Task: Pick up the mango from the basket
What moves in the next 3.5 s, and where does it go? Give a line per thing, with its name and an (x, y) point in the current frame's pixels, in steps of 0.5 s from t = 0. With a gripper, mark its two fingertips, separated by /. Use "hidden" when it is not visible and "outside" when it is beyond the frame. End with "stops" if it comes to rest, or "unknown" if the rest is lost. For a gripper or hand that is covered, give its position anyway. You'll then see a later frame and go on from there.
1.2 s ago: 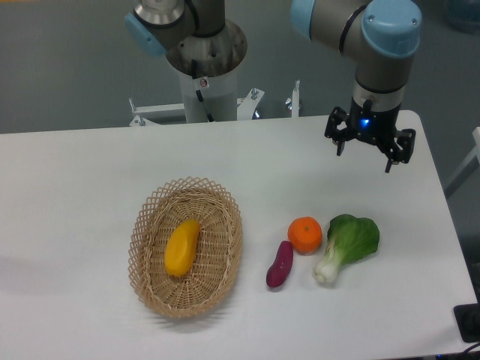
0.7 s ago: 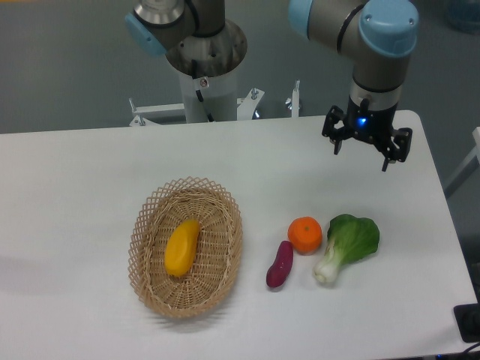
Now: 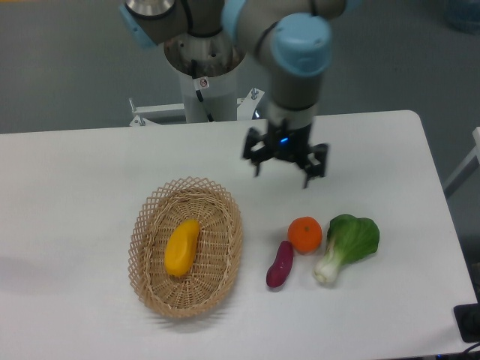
yellow mango: (181, 247) (181, 247) (181, 247) (181, 247) (182, 248) (187, 249) (225, 244) (293, 222)
gripper: (305, 181)/(261, 170) (232, 231)/(189, 221) (208, 247)/(169, 235) (204, 251)/(167, 239) (201, 253)/(169, 242) (193, 252)/(176, 246) (229, 248)/(210, 242) (310, 227)/(290, 221)

